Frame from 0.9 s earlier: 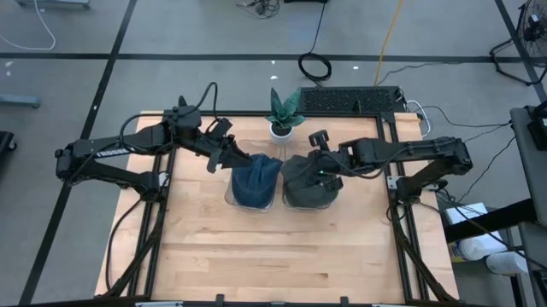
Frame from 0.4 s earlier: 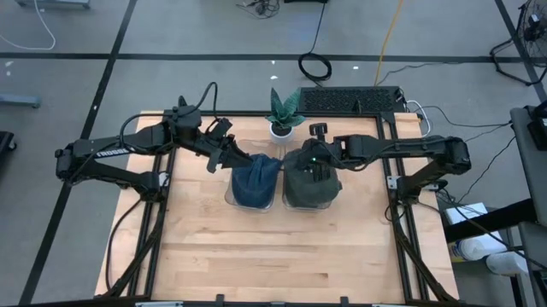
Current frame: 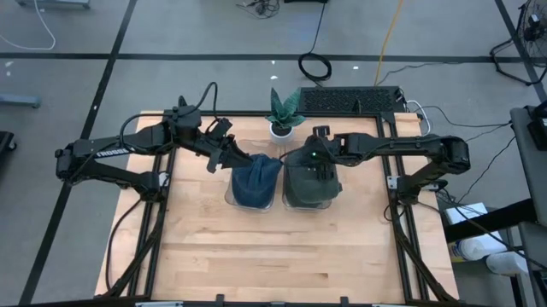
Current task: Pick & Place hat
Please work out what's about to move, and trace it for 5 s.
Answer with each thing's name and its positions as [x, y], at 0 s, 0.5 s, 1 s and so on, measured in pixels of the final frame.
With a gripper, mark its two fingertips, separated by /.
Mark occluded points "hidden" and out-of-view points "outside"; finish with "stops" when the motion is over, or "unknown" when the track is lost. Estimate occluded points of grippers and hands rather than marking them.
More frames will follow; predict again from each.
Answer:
robot's left gripper: [252, 162]/[251, 165] [252, 161]/[251, 165] [252, 162]/[251, 165] [252, 162]/[251, 165] [252, 163]/[251, 166] [252, 168]/[251, 171] [252, 167]/[251, 170] [252, 170]/[251, 174] [250, 171]/[249, 177] [245, 178]/[243, 185] [225, 176]/[223, 184]
robot's right gripper: [312, 153]/[312, 153] [311, 154]/[311, 147] [336, 171]/[336, 159] [343, 173]/[343, 173] [327, 184]/[327, 184] [323, 189]/[323, 189] [305, 200]/[305, 200] [304, 198]/[304, 198] [309, 187]/[309, 187] [322, 185]/[322, 185] [331, 180]/[331, 180]

